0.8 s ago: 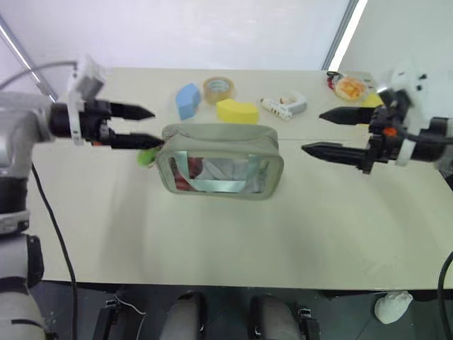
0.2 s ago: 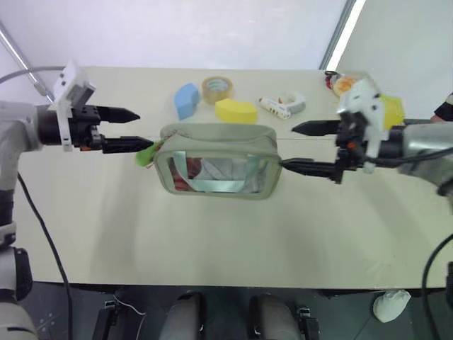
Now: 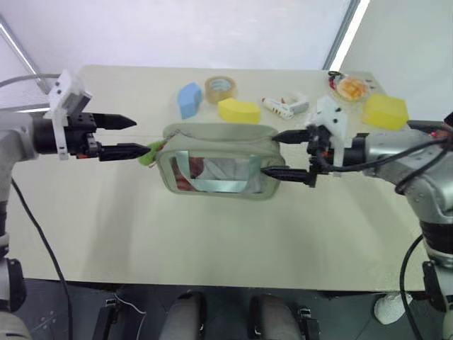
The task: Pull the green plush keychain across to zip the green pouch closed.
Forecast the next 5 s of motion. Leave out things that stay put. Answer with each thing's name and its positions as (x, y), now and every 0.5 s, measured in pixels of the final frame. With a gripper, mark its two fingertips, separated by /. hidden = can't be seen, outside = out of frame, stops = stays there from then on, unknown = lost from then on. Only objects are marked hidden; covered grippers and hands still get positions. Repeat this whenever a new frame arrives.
green pouch with clear window: (220, 161) (220, 163) (220, 163) (220, 163) (220, 163) (220, 163) (222, 164) (225, 164) (227, 165) (231, 166) (236, 167)
green plush keychain: (148, 154) (149, 148) (149, 147) (189, 132) (203, 127) (200, 129) (201, 130) (203, 128) (212, 130) (258, 140) (304, 151)
left gripper: (137, 124)/(151, 149) (135, 140)/(151, 164) (144, 142)/(148, 146) (184, 127)/(189, 131) (196, 123)/(204, 141) (179, 134)/(190, 160) (171, 143)/(182, 163) (175, 147)/(181, 158) (178, 150)/(182, 156) (181, 150)/(185, 156) (184, 150)/(188, 156)
right gripper: (271, 138)/(260, 170) (261, 151)/(256, 159) (260, 153)/(256, 161) (261, 152)/(256, 160) (262, 152)/(256, 159) (262, 152)/(256, 159) (244, 139)/(236, 152) (213, 119)/(203, 141) (205, 115)/(195, 141) (252, 132)/(246, 148) (300, 149)/(297, 156)

